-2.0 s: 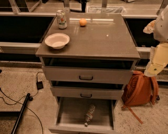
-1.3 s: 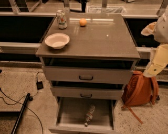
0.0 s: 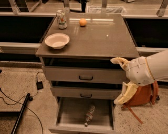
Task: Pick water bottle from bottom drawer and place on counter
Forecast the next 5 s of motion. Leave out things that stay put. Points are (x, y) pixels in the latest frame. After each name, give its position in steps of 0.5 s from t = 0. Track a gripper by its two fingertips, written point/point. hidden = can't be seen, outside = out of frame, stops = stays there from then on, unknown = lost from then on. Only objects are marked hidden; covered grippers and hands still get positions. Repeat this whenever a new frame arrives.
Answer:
robot gripper: (111, 60)/(114, 103) (113, 77)/(120, 114) (119, 93)/(124, 127) (118, 95)/(124, 129) (107, 100)/(111, 131) (97, 101)/(97, 130) (100, 94)/(98, 121) (94, 100)/(95, 126) (92, 105)/(95, 130) (91, 108)/(95, 131) (89, 109)/(94, 131)

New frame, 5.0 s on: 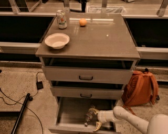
clear plastic water bottle: (90, 115) (90, 115) (90, 115) (90, 114) (90, 113) (91, 111) (91, 111) (91, 111) (91, 111) (92, 110) (92, 109)
robot gripper: (89, 109)/(94, 131) (88, 109)/(92, 127) (86, 108)/(90, 124) (84, 107)/(87, 123) (82, 108)/(87, 123) (82, 109)/(87, 123) (82, 110)/(87, 123) (84, 108)/(88, 121) (85, 107)/(90, 119) (87, 106)/(90, 117) (87, 107)/(90, 115)

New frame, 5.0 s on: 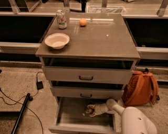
clear plastic water bottle: (92, 109) (92, 108) (92, 108) (93, 115) (97, 122) (102, 124) (106, 124) (108, 121) (111, 116) (114, 111) (117, 105)
robot gripper: (87, 107)/(90, 115) (88, 106)/(90, 115) (88, 106)/(90, 114) (89, 113)/(90, 121) (93, 119)/(93, 128) (98, 121)/(99, 131) (101, 120)/(103, 131) (105, 117)/(106, 129) (108, 113)/(109, 125) (110, 109)/(112, 120) (112, 105)/(115, 115)

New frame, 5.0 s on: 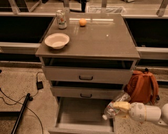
clear plastic water bottle: (117, 105) (122, 90) (124, 85) (126, 77) (127, 62) (127, 43) (119, 32) (104, 29) (99, 33) (98, 38) (97, 39)
robot gripper: (112, 105)/(115, 115) (115, 91)/(120, 101) (117, 86)/(122, 96) (117, 79)/(123, 89) (117, 65)/(125, 74) (117, 48)/(128, 57) (110, 36)/(122, 45) (95, 29)/(104, 40) (91, 31)/(99, 42) (91, 35)/(97, 46) (90, 35)/(96, 47)

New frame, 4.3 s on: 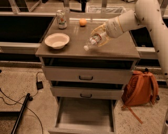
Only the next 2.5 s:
clear plastic water bottle: (98, 37) (97, 39) (96, 40) (95, 41) (92, 40) (86, 36)
robot gripper: (91, 34)/(98, 46) (90, 35)/(97, 47) (89, 36)/(95, 48) (88, 34)/(94, 50) (87, 24)/(98, 55) (88, 23)/(101, 56)

